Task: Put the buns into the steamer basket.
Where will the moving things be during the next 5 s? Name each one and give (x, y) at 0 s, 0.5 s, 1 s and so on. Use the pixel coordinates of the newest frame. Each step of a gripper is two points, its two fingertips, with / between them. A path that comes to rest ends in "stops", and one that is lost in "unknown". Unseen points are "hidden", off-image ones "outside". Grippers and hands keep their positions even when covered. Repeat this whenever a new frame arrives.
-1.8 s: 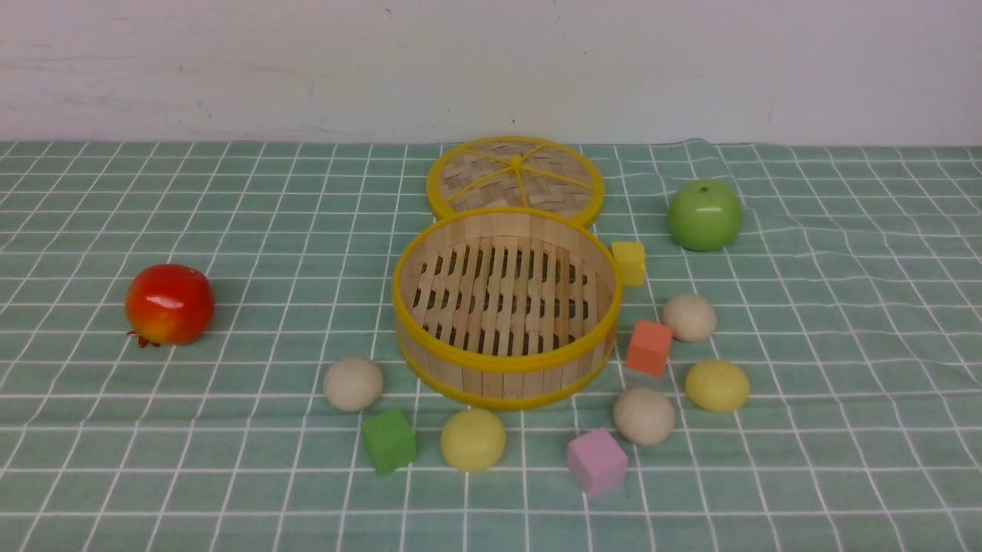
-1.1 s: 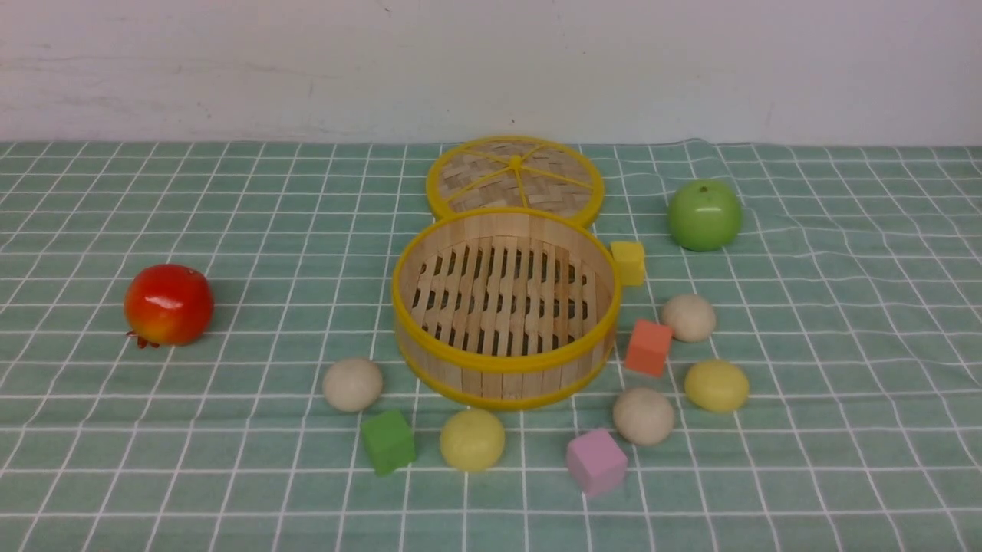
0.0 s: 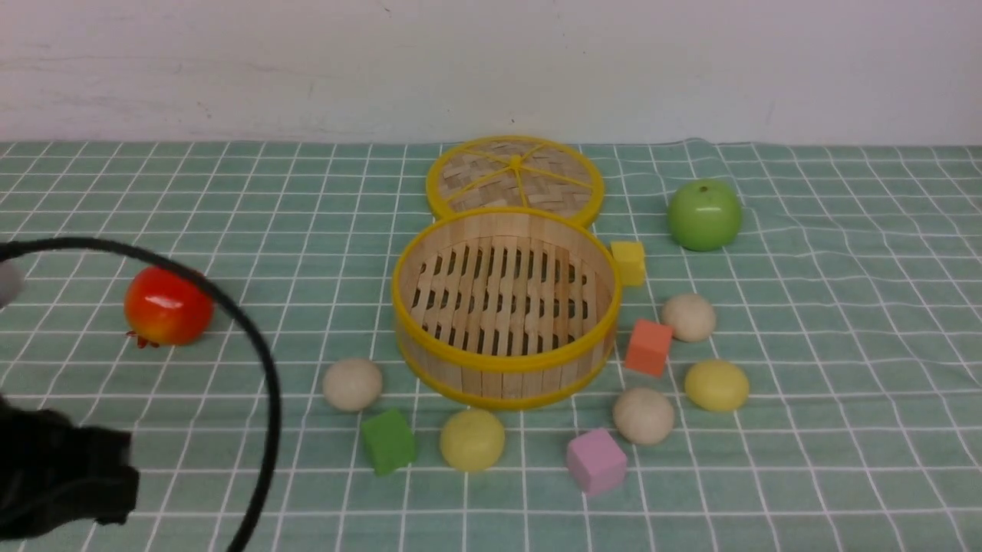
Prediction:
white bun: (353, 383) (353, 383) (353, 383) (351, 385) (356, 354) (462, 279) hidden hidden hidden hidden hidden
yellow bun: (473, 439) (473, 439) (473, 439) (473, 439) (473, 439) (473, 439) (473, 439) (473, 439) (471, 439) (468, 439) (475, 418)
robot's left gripper: (101, 485)/(101, 485) (325, 405)/(325, 405) (342, 346)/(365, 350) (347, 361)/(375, 366) (359, 334)/(359, 334) (464, 255)/(467, 255) (429, 232)/(468, 238) (475, 424)/(475, 424) (472, 421)/(504, 431) (466, 418)/(493, 429) (478, 400)/(478, 400)

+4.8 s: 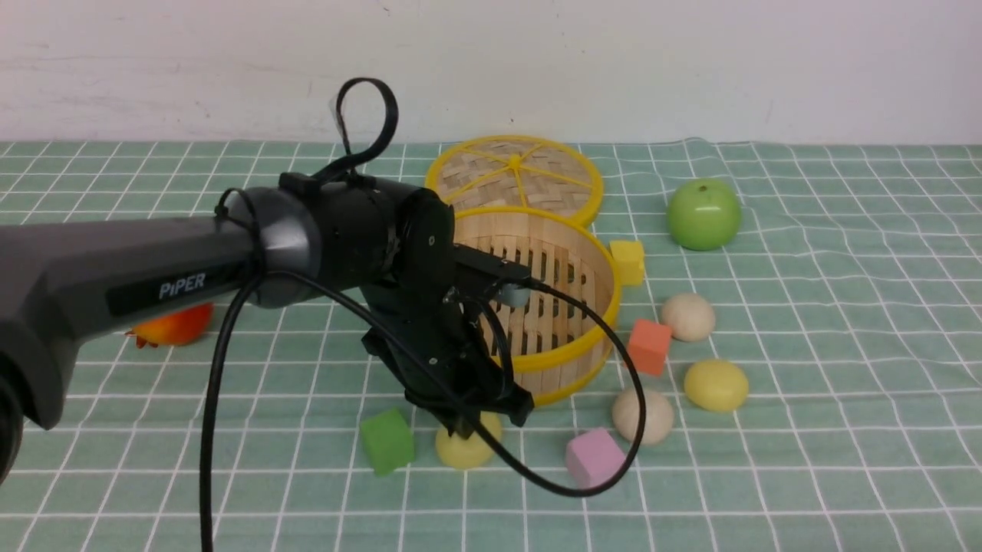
yellow bun: (468, 439) (485, 386) (502, 334) (504, 335) stops
robot's left gripper: (479, 423)/(479, 423) (512, 273)/(512, 273) (506, 311)/(519, 318) (496, 200)/(529, 210) (312, 372)/(312, 372) (221, 479)/(221, 479) (226, 493)/(226, 493) stops
robot's right gripper: outside outside outside outside outside outside outside (915, 514)/(935, 511) (695, 396)/(703, 394) (632, 392)/(666, 382) (612, 404)/(642, 394)

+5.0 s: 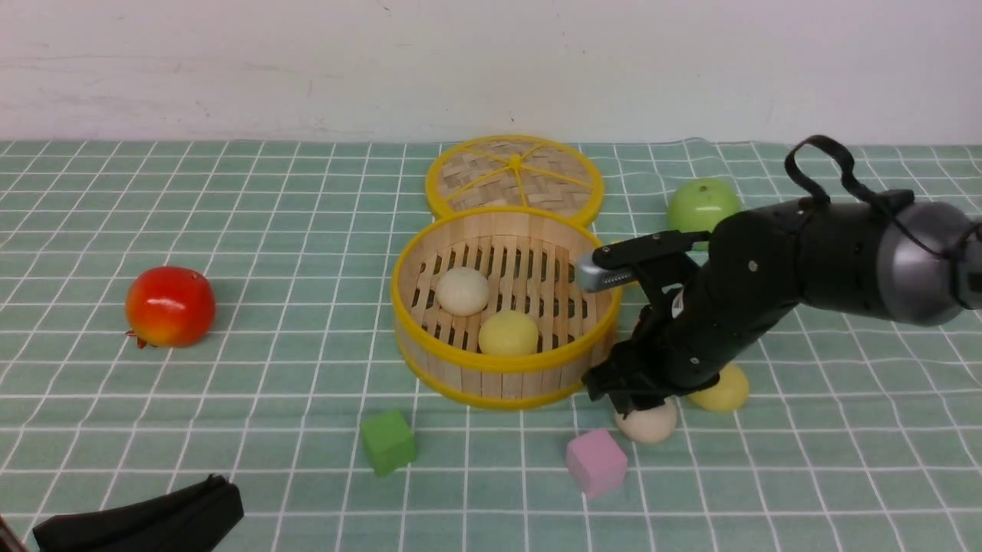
white bun: (646, 414) (643, 416) (644, 417) (620, 315) (588, 297) (568, 310) stops
yellow bun: (717, 385) (717, 385) (717, 385) (717, 385) (717, 385) (717, 385) (717, 385) (717, 385) (717, 385) (692, 350) (556, 242)
robot's right gripper: (612, 404)/(642, 394) (618, 370)/(649, 359) (616, 406)/(644, 396) (635, 351)/(638, 349) (572, 275)/(575, 274) (547, 287)/(583, 275) (739, 329)/(777, 317) (702, 350)/(732, 347) (698, 367)/(725, 362) (705, 317)/(707, 317) (541, 209)/(543, 208)

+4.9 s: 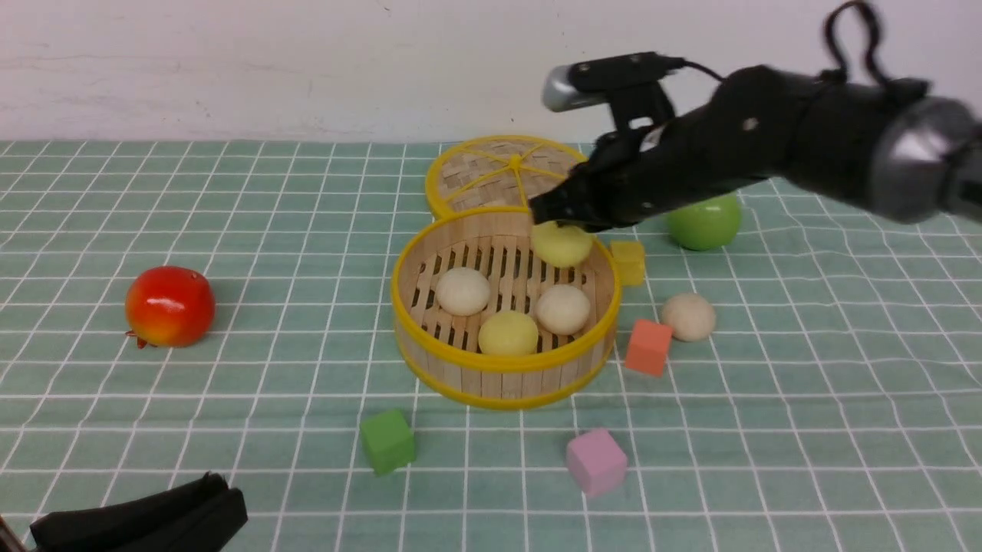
yellow bun: (562, 241) (535, 246) (508, 251) (497, 253) stops
white bun: (689, 317) (689, 317) (689, 317) (689, 317) (689, 317) (657, 308) (604, 291) (551, 275) (528, 272) stops
robot's right gripper: (560, 208)/(562, 208) (512, 211)/(515, 211) (485, 226)/(528, 218) (724, 267)/(757, 260) (679, 288)/(707, 285) (673, 303)/(701, 300) (683, 300)/(685, 300) (549, 219)/(551, 219) (526, 253)/(529, 253) (516, 265)/(538, 261) (620, 201)/(655, 190)

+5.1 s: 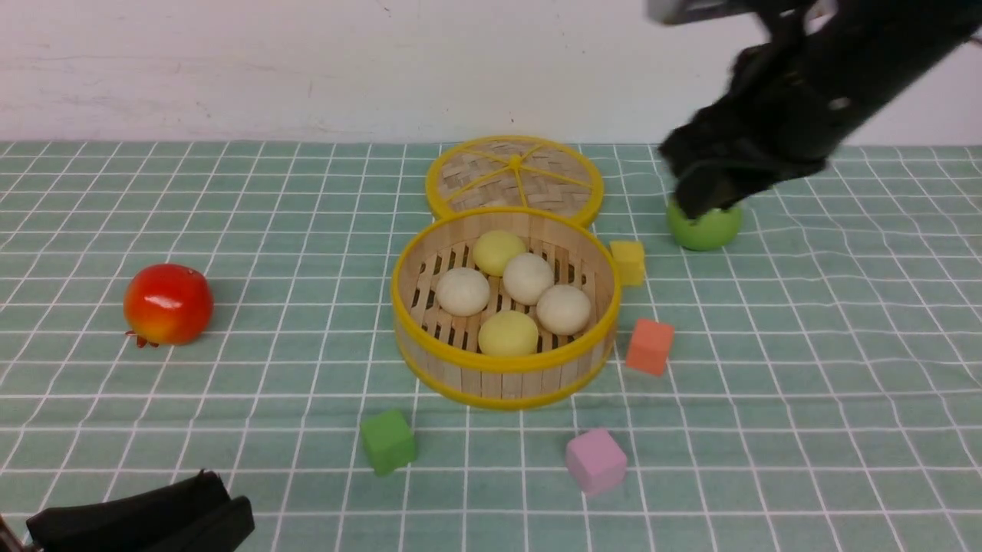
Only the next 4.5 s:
robot's left gripper: (214, 488)/(242, 509) (213, 487)/(243, 510) (212, 487)/(243, 511) (212, 486)/(244, 512) (212, 487)/(245, 513) (212, 489)/(245, 514) (37, 471)/(54, 475) outside stops
robot's right gripper: (688, 198)/(717, 190) (946, 278)/(963, 274) outside outside outside stops

